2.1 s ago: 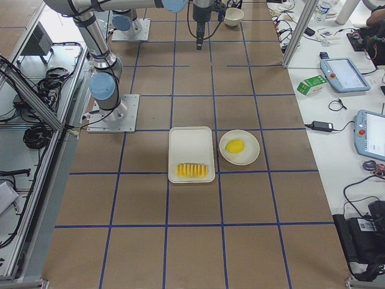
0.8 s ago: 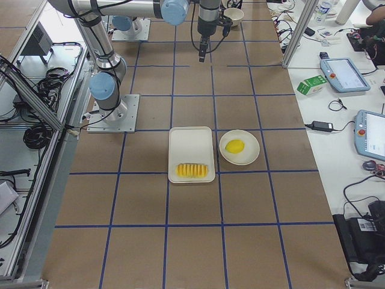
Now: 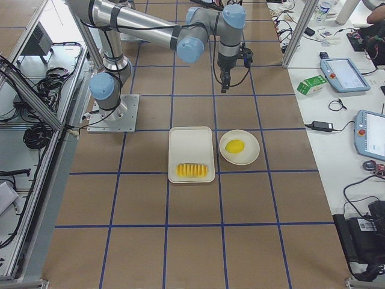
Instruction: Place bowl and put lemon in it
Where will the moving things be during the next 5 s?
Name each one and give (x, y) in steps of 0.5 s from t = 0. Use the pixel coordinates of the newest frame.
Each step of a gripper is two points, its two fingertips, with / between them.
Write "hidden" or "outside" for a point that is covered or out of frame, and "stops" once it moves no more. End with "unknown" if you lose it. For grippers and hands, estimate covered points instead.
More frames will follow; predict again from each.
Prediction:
yellow lemon: (235, 146) (235, 146) (235, 146) (235, 146) (232, 136) (230, 126) (228, 115) (226, 107) (225, 99) (223, 90) (222, 80)
white bowl: (233, 17) (233, 17) (233, 17) (233, 17) (233, 17) (233, 17) (233, 17) (232, 16) (231, 14) (226, 29) (221, 45)
left gripper: (224, 93)/(224, 88) (228, 112)/(228, 106) (233, 132)/(232, 124) (237, 151)/(237, 142) (235, 142)/(234, 133) (231, 131)/(231, 123) (228, 120)/(228, 112) (226, 113)/(226, 104) (224, 105)/(224, 97) (222, 96)/(222, 87) (221, 86)/(221, 78)
right gripper: outside outside outside outside outside outside (232, 14)/(232, 11) (231, 13)/(231, 10) (230, 11)/(230, 8) (225, 26)/(225, 23) (220, 41)/(220, 39)

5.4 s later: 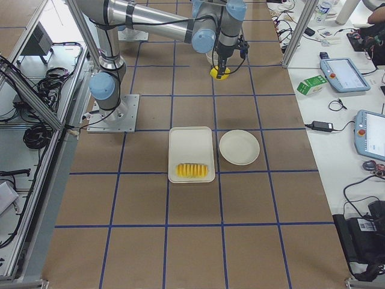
yellow lemon: (220, 73) (217, 63) (217, 54) (216, 53) (215, 53) (215, 55) (215, 57) (215, 59) stops
left gripper: (219, 78)/(219, 70) (216, 68)/(216, 61) (215, 59)/(215, 52) (215, 57)/(215, 51) (214, 58)/(214, 52) (214, 59)/(214, 53) (214, 61)/(214, 55) (214, 63)/(214, 57) (214, 63)/(214, 57) (214, 61)/(214, 55) (214, 59)/(214, 54)

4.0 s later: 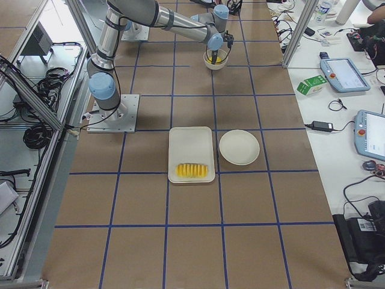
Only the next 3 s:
left gripper: (214, 63)/(214, 57) (214, 61)/(214, 55) (214, 59)/(214, 54) (214, 57)/(214, 52) (206, 52)/(206, 47) stops

